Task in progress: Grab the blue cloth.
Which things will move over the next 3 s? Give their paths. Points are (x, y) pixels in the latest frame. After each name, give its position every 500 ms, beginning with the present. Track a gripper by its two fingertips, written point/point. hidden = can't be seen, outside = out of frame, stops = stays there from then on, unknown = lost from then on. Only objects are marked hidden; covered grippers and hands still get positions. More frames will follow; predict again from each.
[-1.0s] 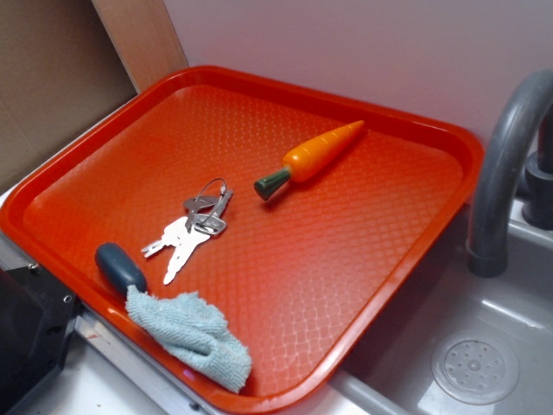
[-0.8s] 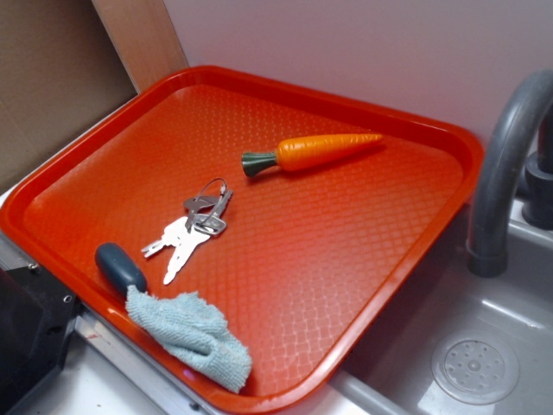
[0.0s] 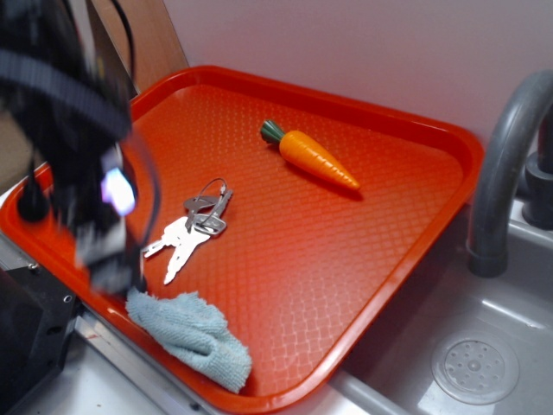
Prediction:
light blue cloth: (190, 336) (190, 336) (190, 336) (201, 345) (199, 330) (195, 310) (192, 297)
robot's right gripper: (132, 192)/(134, 247) (153, 235)/(144, 300) (172, 261)/(161, 329) (217, 325)/(202, 395) (230, 312)/(224, 366) (230, 309)/(226, 354) (173, 254)/(170, 277)

